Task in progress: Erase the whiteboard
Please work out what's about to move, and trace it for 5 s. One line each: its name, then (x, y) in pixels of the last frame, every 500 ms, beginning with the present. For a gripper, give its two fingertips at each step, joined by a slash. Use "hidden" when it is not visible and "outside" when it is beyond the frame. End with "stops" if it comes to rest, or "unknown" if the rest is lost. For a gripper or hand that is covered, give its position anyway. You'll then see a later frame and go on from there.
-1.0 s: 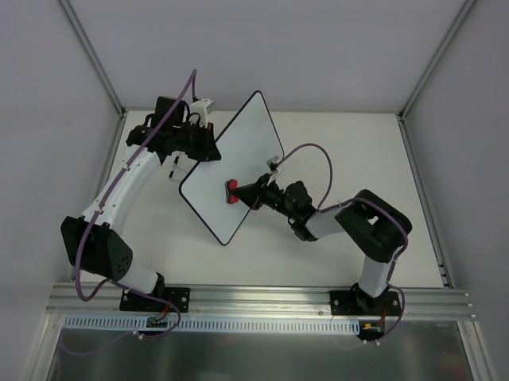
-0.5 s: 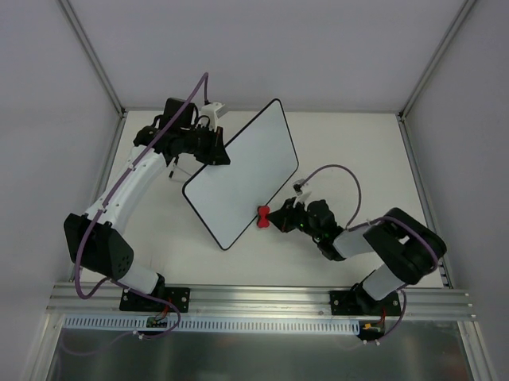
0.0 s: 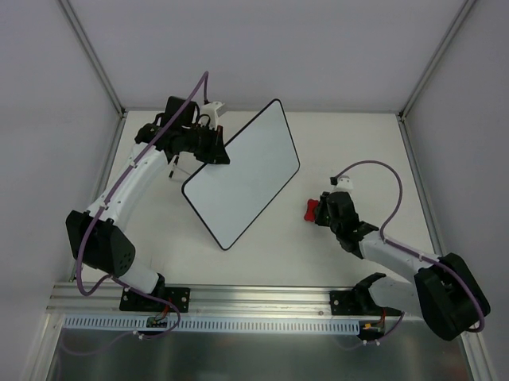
black-framed whiteboard: (249, 175) (246, 173) (217, 158) (193, 138) (184, 134) (188, 140) (189, 140) (187, 140) (184, 141) (182, 143) (179, 145)
robot's left gripper: (228, 160)/(229, 160) (225, 157)/(226, 157) (197, 147)/(198, 147) (170, 130)/(171, 130) (162, 127)/(163, 127) (165, 129)/(166, 129) (167, 130)/(168, 130) (160, 127)/(164, 127) (152, 127)/(160, 128) (146, 132)/(160, 134) (142, 137)/(162, 139)
robot's right gripper: (314, 209)/(315, 209) (313, 212)/(335, 216) (311, 201)/(336, 202) (311, 196)/(337, 195) (312, 196)/(338, 195) (311, 197)/(337, 195) (312, 198)/(337, 197) (311, 198)/(337, 197) stops

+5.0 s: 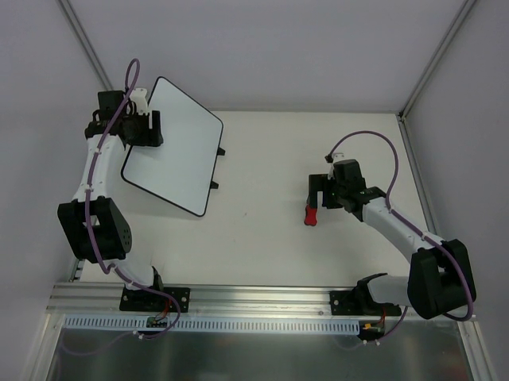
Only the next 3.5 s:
robot's left gripper: (142, 137)/(162, 139) (139, 142)/(163, 144) (135, 144)/(162, 147) (133, 145)/(161, 146) (129, 145)/(157, 144) (113, 126)/(146, 122) (73, 134)/(118, 129) (52, 155)/(102, 148)
robot's right gripper: (309, 201)/(333, 199) (308, 201)/(333, 199) (308, 205)/(333, 203) (308, 205)/(333, 204) (310, 205)/(334, 204) (330, 185)/(359, 185) (405, 145)/(448, 153) (435, 148)/(486, 158)

